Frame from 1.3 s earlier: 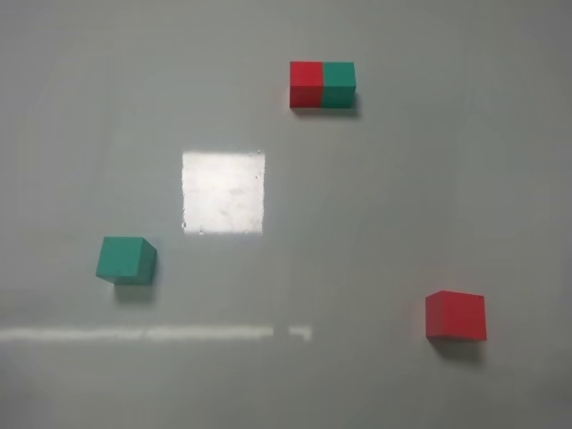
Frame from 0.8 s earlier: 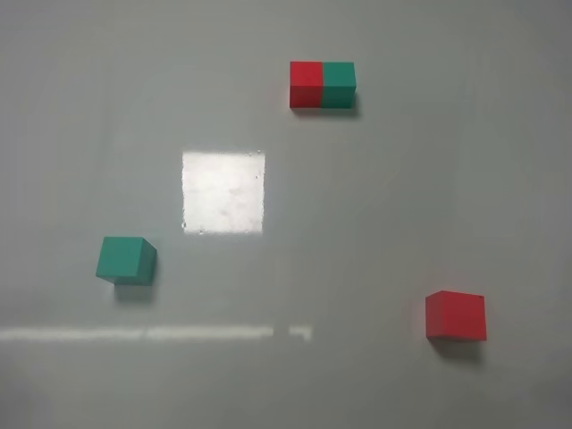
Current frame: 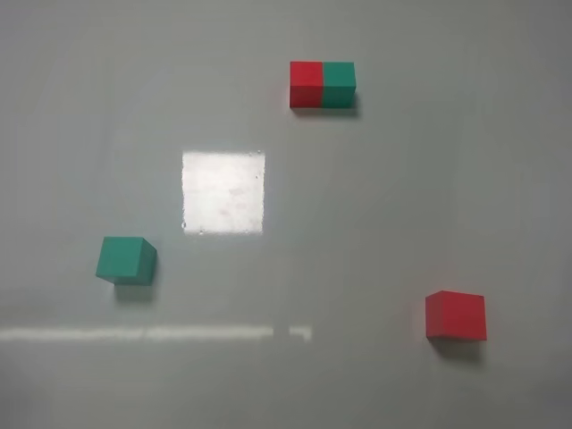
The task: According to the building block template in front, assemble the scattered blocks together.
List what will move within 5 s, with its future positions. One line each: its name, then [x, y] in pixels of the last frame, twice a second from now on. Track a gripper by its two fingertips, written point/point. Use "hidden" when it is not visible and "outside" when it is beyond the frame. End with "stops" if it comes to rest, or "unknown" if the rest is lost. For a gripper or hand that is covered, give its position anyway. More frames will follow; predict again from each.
green cube: [127, 261] [127, 261] [127, 261] [127, 261] [127, 261] [127, 261] [127, 261] [144, 237] [167, 206] [190, 175] hidden
left gripper: outside outside outside [3, 161]/[0, 244] [86, 201]/[65, 278] [124, 228]/[104, 302] [135, 233]/[121, 297] [154, 211]/[144, 268] [176, 183]/[169, 234] [198, 154]/[195, 201] [295, 150]/[292, 194]

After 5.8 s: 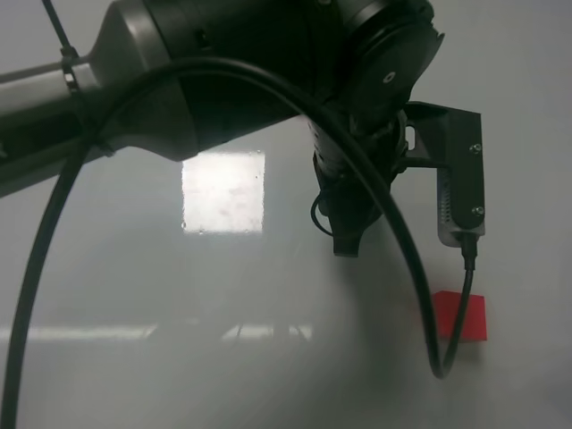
left gripper: [357, 170]/[355, 214] [356, 172]/[352, 214] [356, 154]/[353, 224] [347, 132]/[340, 196] [292, 94]/[255, 130] [151, 21]/[109, 45] outside outside outside outside outside

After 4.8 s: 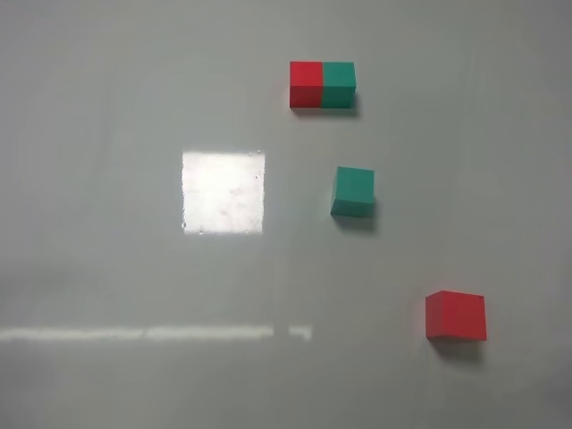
right gripper: outside outside outside outside outside outside outside [522, 232]/[519, 332] [445, 263]/[452, 352] [443, 275]/[444, 356] [447, 290]/[445, 340]

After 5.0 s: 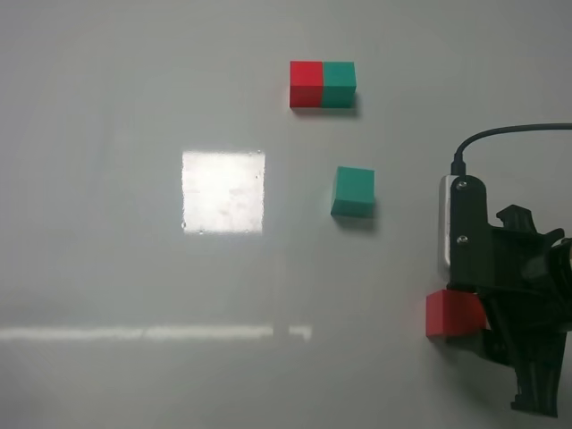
green cube: [353, 192] [353, 192] [353, 192] [353, 192] [353, 192] [353, 192] [353, 192] [353, 192] [355, 193] [360, 198] [363, 202]
red cube: [456, 314] [463, 262] [471, 210] [355, 178] [286, 172] [286, 177] [295, 171] [301, 180] [310, 185] [318, 193] [322, 204]
right gripper: [447, 290]/[445, 340] [457, 237]/[451, 293] [467, 184]/[458, 245] [353, 155]/[348, 213] [285, 154]/[286, 203] [285, 162]/[286, 205] [294, 156]/[292, 198] [301, 165]/[299, 207] [311, 170]/[307, 211] [319, 178]/[315, 218] [321, 190]/[321, 230]

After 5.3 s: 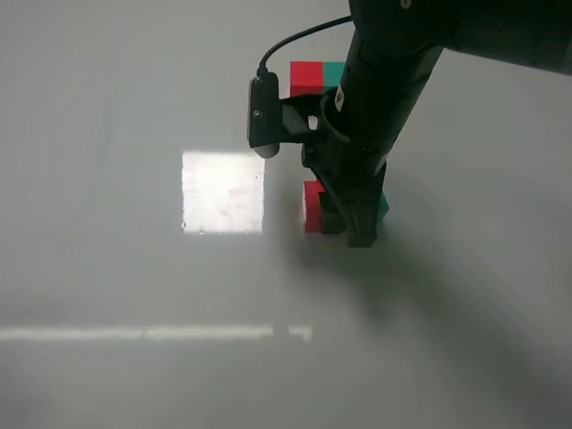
right gripper: [322, 192]/[324, 233] [324, 198]/[336, 239] [319, 185]/[336, 243] [308, 181]/[324, 239] [318, 154]/[332, 215] [323, 178]/[347, 245] [332, 171]/[356, 234] [327, 179]/[350, 239] [331, 189]/[349, 235] [337, 193]/[351, 235] [334, 195]/[347, 237]

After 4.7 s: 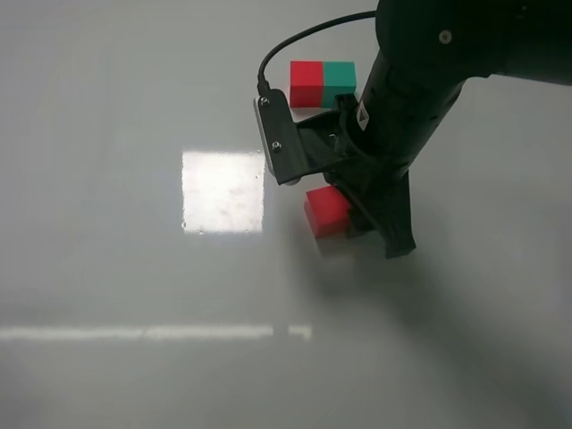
red cube: [329, 211] [326, 212] [324, 213] [324, 202] [319, 195] stops
right gripper: [335, 195]/[349, 237] [333, 195]/[345, 236] [331, 195]/[342, 236] [333, 186]/[336, 227] [331, 180]/[329, 221] [329, 176]/[326, 222] [364, 156]/[360, 201] [413, 131]/[409, 171] [462, 106]/[458, 141] [521, 92]/[516, 128] outside

